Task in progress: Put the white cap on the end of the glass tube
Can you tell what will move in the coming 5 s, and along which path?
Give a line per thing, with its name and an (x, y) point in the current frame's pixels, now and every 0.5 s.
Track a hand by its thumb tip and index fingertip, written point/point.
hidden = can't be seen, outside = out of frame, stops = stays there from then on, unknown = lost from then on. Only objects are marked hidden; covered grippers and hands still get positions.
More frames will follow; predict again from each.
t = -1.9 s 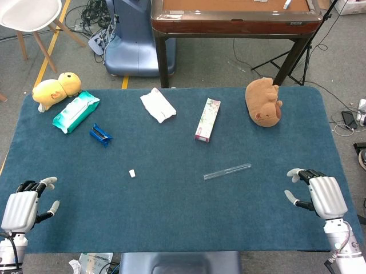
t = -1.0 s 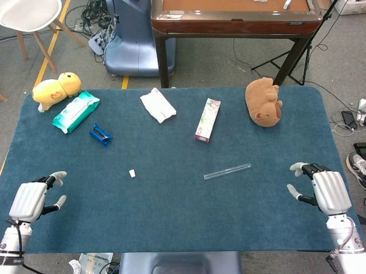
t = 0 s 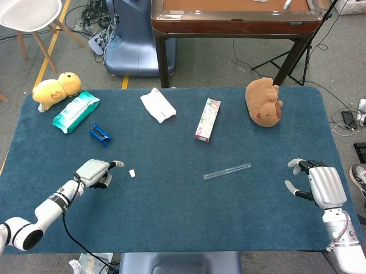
left robot hand: (111, 175)/(124, 165) (117, 176)/(128, 166) (119, 177)/(130, 168) (121, 179)/(132, 170) (122, 181)/(134, 173) (122, 185)/(134, 176) (124, 183)/(133, 172) (128, 183)/(133, 172) (131, 184)/(135, 174) stops
right robot hand: (285, 182)/(288, 166) (289, 183)/(292, 167) (290, 184)/(293, 168) (292, 184)/(296, 168) (291, 184)/(295, 168) (291, 184)/(295, 169) (291, 185)/(295, 169) (292, 186)/(295, 170) (294, 186)/(297, 170) stops

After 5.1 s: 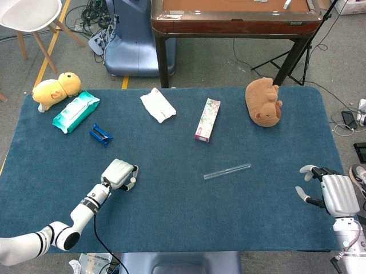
small white cap: (133, 180) (135, 178) (125, 180) (121, 187) (120, 188) (118, 188) (118, 186) (112, 172) (104, 154) (116, 160) (126, 163)
clear glass tube: (228, 172) (228, 172) (228, 172) (228, 172) (228, 172) (227, 172) (225, 171) (212, 169) (183, 168) (167, 170) (161, 170)
left robot hand: (133, 183)/(135, 176) (136, 182)/(136, 175) (125, 184)/(126, 176) (121, 191)/(122, 183) (120, 192)/(121, 185) (118, 192)/(120, 185) (118, 190)/(119, 182) (111, 176)/(112, 168) (102, 158)/(102, 150) (115, 164)/(115, 156) (124, 167)/(125, 159)
right robot hand: (296, 187)/(300, 171) (291, 185)/(294, 169) (254, 174)/(252, 162) (231, 175)/(229, 164) (223, 177)/(221, 168) (222, 176)/(221, 169) (219, 175)/(219, 169) (204, 171)/(206, 166) (173, 170)/(174, 163) (157, 172)/(158, 165) (152, 172)/(153, 166)

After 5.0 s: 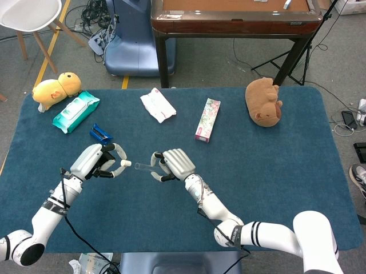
small white cap: (126, 163) (129, 164) (131, 165) (133, 165) (133, 166) (136, 165) (162, 163) (172, 170) stops
clear glass tube: (161, 170) (160, 170) (159, 170) (158, 171) (158, 170) (164, 168) (190, 162) (198, 169) (196, 168) stops
left robot hand: (124, 167)/(125, 159) (127, 168)/(128, 160) (129, 169)/(130, 161) (131, 169)/(132, 161) (132, 170)/(133, 162) (129, 169)/(133, 148) (116, 167)/(118, 139) (113, 170)/(116, 143) (113, 172)/(116, 144) (109, 170)/(111, 142) (75, 168)/(75, 146)
right robot hand: (152, 172)/(153, 166) (150, 172)/(151, 166) (149, 172)/(150, 166) (148, 172)/(149, 166) (147, 172)/(148, 166) (154, 171)/(155, 164) (182, 166)/(183, 160) (191, 172)/(192, 167) (189, 172)/(190, 166) (191, 169)/(188, 151) (245, 152)/(245, 134)

